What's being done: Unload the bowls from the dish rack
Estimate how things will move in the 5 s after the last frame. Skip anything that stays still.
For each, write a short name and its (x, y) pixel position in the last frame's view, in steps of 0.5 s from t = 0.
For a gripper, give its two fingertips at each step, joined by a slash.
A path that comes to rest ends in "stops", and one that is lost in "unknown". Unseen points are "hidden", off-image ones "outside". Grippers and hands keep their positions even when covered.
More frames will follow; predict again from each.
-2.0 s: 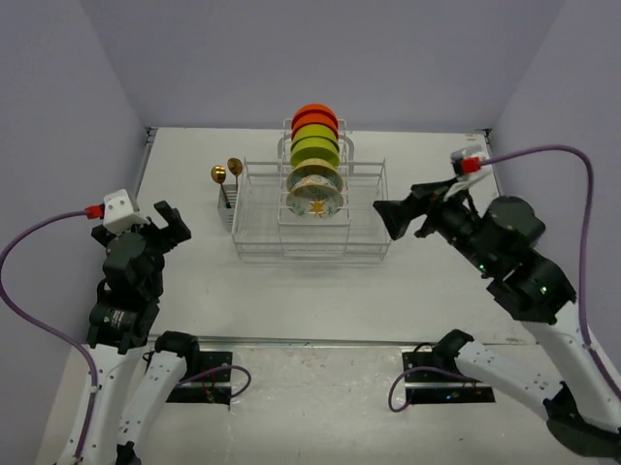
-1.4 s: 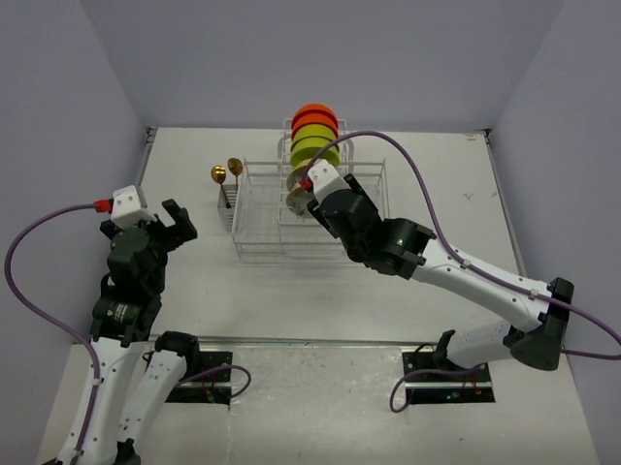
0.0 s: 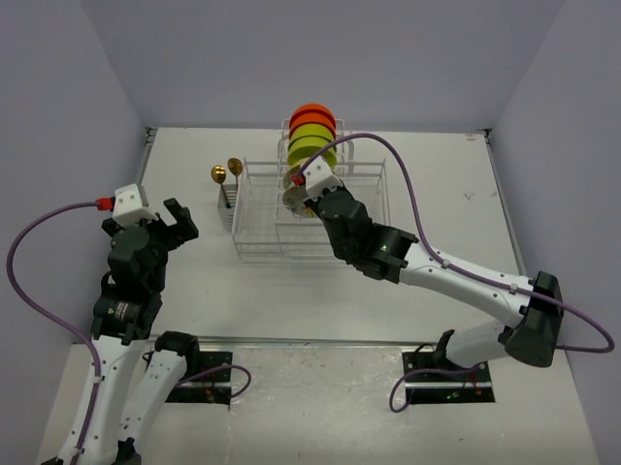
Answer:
white bowl with orange flowers: (311, 196) (313, 195) (316, 194) (321, 192) (376, 188) (454, 175) (443, 198) (439, 207) stops
robot's left gripper: (147, 221)/(186, 209) (148, 220)/(187, 209) (149, 220)/(188, 209) (149, 220)/(188, 209) (150, 220)/(189, 209) (150, 220)/(189, 209) (150, 220)/(188, 209) (150, 220)/(188, 209) (154, 221)/(193, 210) (163, 223)/(201, 215) (165, 223)/(203, 216)
robot's right gripper: (331, 186)/(333, 185) (333, 187)/(335, 186) (340, 184)/(342, 184) (347, 184)/(349, 183) (385, 180)/(387, 180) (469, 194)/(470, 195) (448, 216)/(449, 217) (442, 212)/(452, 227) (383, 173)/(414, 175) (315, 190)/(345, 170) (318, 184)/(345, 165)

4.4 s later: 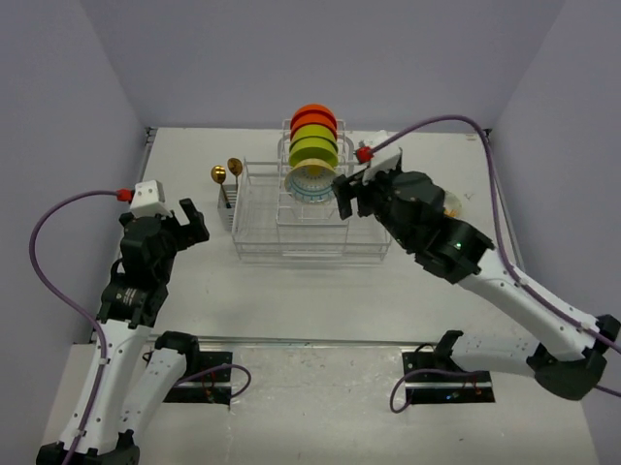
blue and yellow patterned bowl: (313, 180) (313, 180) (312, 180) (312, 180) (312, 180) (313, 178) (319, 172) (375, 163) (456, 165) (443, 196) (440, 201)
robot's right gripper: (334, 185)/(366, 167) (318, 188)/(345, 168) (319, 178)/(339, 163) (325, 166)/(332, 161) (330, 165)/(332, 164) (333, 168)/(334, 167) (347, 158)/(348, 157) (416, 145)/(417, 145) (463, 190)/(464, 191) (451, 213)/(452, 214) (450, 210)/(454, 215)

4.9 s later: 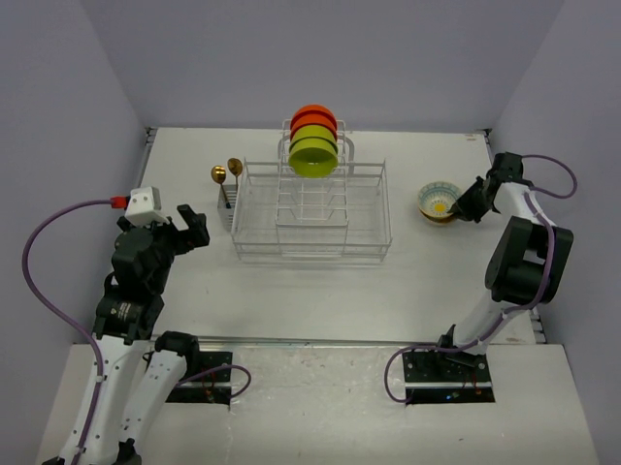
robot's right gripper: (450, 212)/(453, 215) (454, 202)/(459, 207) (430, 184)/(445, 192) (357, 162)/(384, 150) (331, 157)/(351, 143) (325, 149)/(340, 138) (325, 148)/(335, 141) (330, 150)/(334, 147) (333, 149)/(334, 148) (337, 146)/(338, 145) (339, 145)/(341, 144)

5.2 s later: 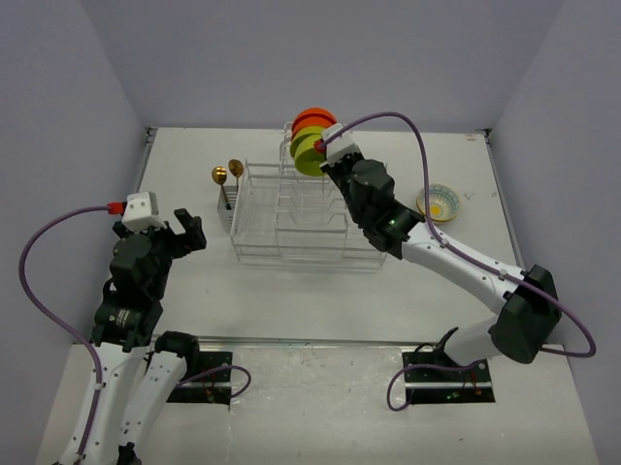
lime green bowl: (317, 155) (316, 160) (318, 161) (323, 164) (343, 184) (428, 211) (426, 237) (427, 243) stops
robot's left gripper: (160, 225)/(198, 218) (160, 225)/(198, 218) (160, 225)/(199, 218) (160, 225)/(199, 218) (183, 192)/(220, 194) (196, 191)/(234, 196) (187, 211)/(226, 211) (183, 199)/(224, 199) (280, 166)/(319, 186) (296, 137)/(324, 168) (299, 144)/(319, 169)
robot's right gripper: (340, 147)/(342, 147) (338, 149)/(340, 148) (341, 150)/(343, 149) (346, 152)/(348, 151) (363, 175)/(365, 175) (448, 217)/(449, 217) (435, 253)/(436, 254) (436, 253)/(452, 270) (445, 214)/(467, 235) (421, 228)/(442, 238) (413, 248)/(434, 245)

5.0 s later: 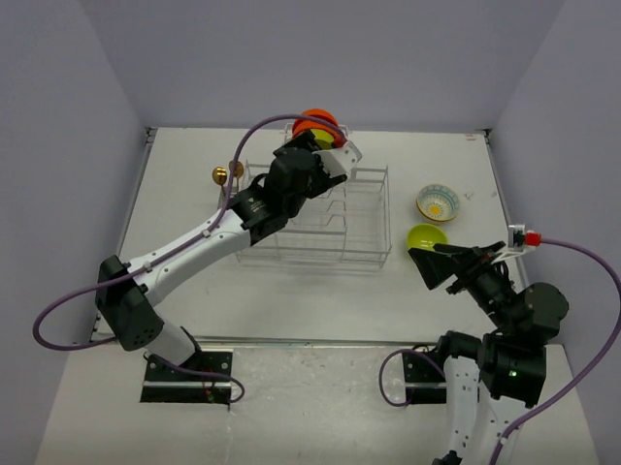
lime green bowl: (314, 149) (314, 149) (315, 150) (315, 149) (316, 148) (316, 147) (318, 146) (322, 146) (331, 150) (347, 167) (385, 194)
robot's left gripper: (298, 142)/(318, 167) (304, 138)/(321, 159) (311, 138)/(320, 150) (312, 134)/(316, 140) (309, 134)/(310, 136) (306, 134)/(307, 135) (309, 133)/(309, 134) (310, 136)/(311, 137) (315, 138)/(315, 138) (322, 148)/(323, 148) (354, 176)/(355, 176)
robot's right gripper: (414, 247)/(436, 244) (405, 255)/(425, 249) (404, 256)/(424, 249) (404, 255)/(424, 248) (403, 256)/(423, 249) (403, 256)/(422, 248) (403, 255)/(422, 248) (403, 255)/(422, 248) (403, 255)/(422, 248) (402, 254)/(420, 247) (412, 231)/(434, 227)

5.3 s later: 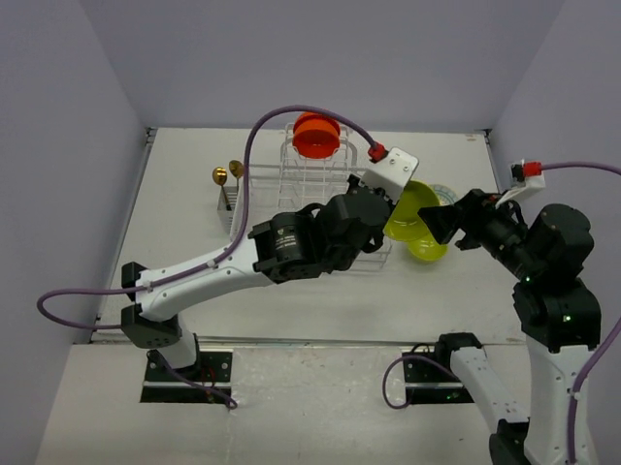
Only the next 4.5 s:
lime green bowl: (410, 211) (402, 219) (393, 216) (401, 207) (432, 213) (436, 225) (428, 234) (425, 238) stops
robot's left gripper: (381, 192)/(382, 192) (379, 202)/(379, 202) (369, 198)/(369, 198) (370, 195)/(371, 195) (271, 185)/(317, 197) (235, 202)/(280, 211) (236, 204)/(280, 213) (242, 206)/(286, 217) (255, 198)/(299, 208) (274, 137)/(314, 153)
robot's right gripper: (422, 209)/(446, 208) (425, 200)/(433, 200) (415, 206)/(423, 206) (408, 211)/(409, 211) (458, 230)/(458, 230) (449, 234)/(449, 235) (442, 244)/(444, 246) (437, 243)/(444, 248) (441, 236)/(449, 242) (436, 203)/(455, 208)

